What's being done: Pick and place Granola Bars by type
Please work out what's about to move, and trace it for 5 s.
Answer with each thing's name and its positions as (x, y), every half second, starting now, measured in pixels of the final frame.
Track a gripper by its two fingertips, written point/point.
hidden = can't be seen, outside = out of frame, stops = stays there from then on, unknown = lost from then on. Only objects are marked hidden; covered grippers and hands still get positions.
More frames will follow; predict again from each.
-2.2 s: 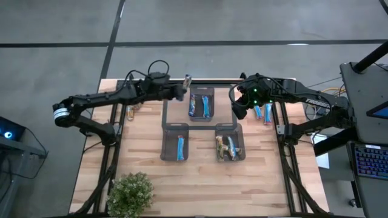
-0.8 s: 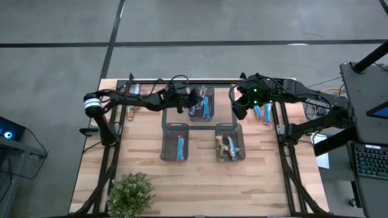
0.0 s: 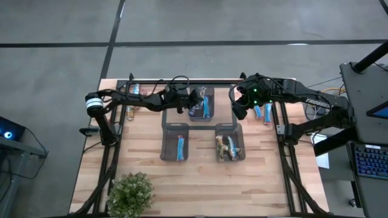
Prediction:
silver-wrapped granola bar: (201, 96) (199, 102) (199, 107) stops
robot's left gripper: (201, 101)/(203, 100) (200, 102)/(204, 99) (201, 103)/(204, 100) (203, 103)/(205, 102) (203, 97)/(203, 97) (190, 95)/(190, 95) (180, 99)/(180, 99) (175, 96)/(175, 96) stops
robot's right gripper: (232, 104)/(232, 104) (232, 104)/(232, 104) (232, 104)/(232, 104) (232, 104)/(232, 104) (233, 105)/(233, 105) (232, 105)/(232, 105) (232, 107)/(232, 107) (232, 106)/(232, 106) (238, 103)/(239, 103) (244, 101)/(251, 98) (245, 98)/(255, 93)

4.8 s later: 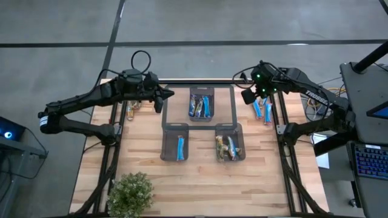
robot's right gripper: (245, 98)/(255, 94) (245, 98)/(255, 93) (246, 100)/(256, 97) (248, 107)/(258, 104) (252, 110)/(262, 109) (253, 113)/(263, 112) (252, 112)/(262, 112) (252, 113)/(261, 112) (251, 114)/(259, 113) (252, 114)/(257, 113) (254, 114)/(256, 114)

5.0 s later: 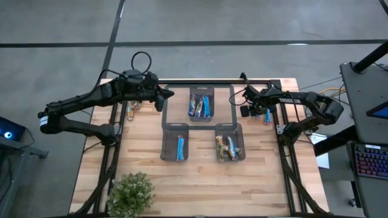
blue-wrapped granola bar: (256, 110) (254, 101) (251, 93) (246, 93) (231, 94) (209, 103) (192, 115) (185, 125) (183, 131) (181, 134) (179, 138)
robot's left gripper: (173, 93)/(173, 93) (173, 93)/(173, 93) (173, 93)/(173, 93) (173, 93)/(173, 93) (168, 99)/(168, 99) (161, 101)/(161, 101) (158, 105)/(158, 105) stops
robot's right gripper: (254, 114)/(256, 114) (252, 106)/(254, 106) (248, 99)/(250, 99) (242, 100)/(243, 100) (229, 103)/(230, 102) (210, 108)/(211, 108) (192, 123)/(193, 123) (185, 136)/(186, 135) (181, 140)/(182, 139) (174, 143)/(175, 143) (171, 146)/(172, 146)

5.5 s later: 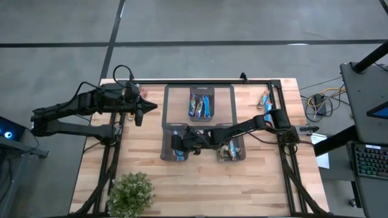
robot's left gripper: (157, 106)/(157, 106) (157, 106)/(157, 106) (157, 106)/(157, 106) (157, 106)/(157, 106) (157, 106)/(157, 106) (157, 106)/(157, 106) (157, 106)/(157, 106) (157, 106)/(157, 106) (157, 104)/(157, 104) (157, 92)/(157, 93) (158, 79)/(163, 85)
robot's right gripper: (172, 147)/(173, 147) (172, 147)/(174, 148) (170, 147)/(176, 149) (170, 147)/(175, 149) (172, 147)/(174, 147) (174, 147)/(174, 147) (176, 139)/(176, 139) (194, 125)/(194, 125) (219, 113)/(219, 113) (241, 103)/(241, 103) (245, 102)/(245, 102)

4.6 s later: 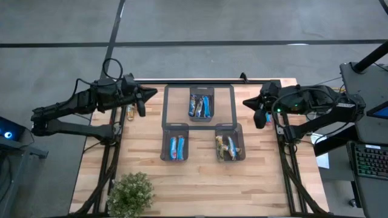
robot's left gripper: (157, 90)/(157, 91) (157, 77)/(163, 83) (152, 68)/(159, 73) (139, 73)/(147, 76) (141, 76)/(148, 80) (140, 77)/(147, 82) (141, 76)/(148, 80) (138, 82)/(145, 86) (140, 83)/(147, 87) (142, 80)/(149, 84) (142, 83)/(149, 87)

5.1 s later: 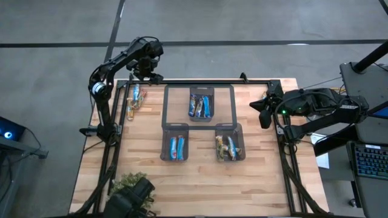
robot's left gripper: (142, 83)/(149, 87) (143, 83)/(150, 87) (143, 85)/(150, 88) (142, 81)/(150, 85) (137, 94)/(145, 97) (141, 105)/(148, 107) (133, 110)/(141, 111) (135, 111)/(143, 113) (136, 110)/(143, 113) (135, 104)/(143, 106) (136, 105)/(143, 108)
robot's right gripper: (250, 105)/(250, 105) (250, 105)/(250, 105) (250, 105)/(250, 105) (250, 105)/(250, 105) (249, 106)/(249, 106) (249, 105)/(249, 105) (249, 105)/(249, 105) (250, 105)/(250, 105) (258, 102)/(258, 102) (259, 99)/(259, 99) (260, 98)/(260, 98)

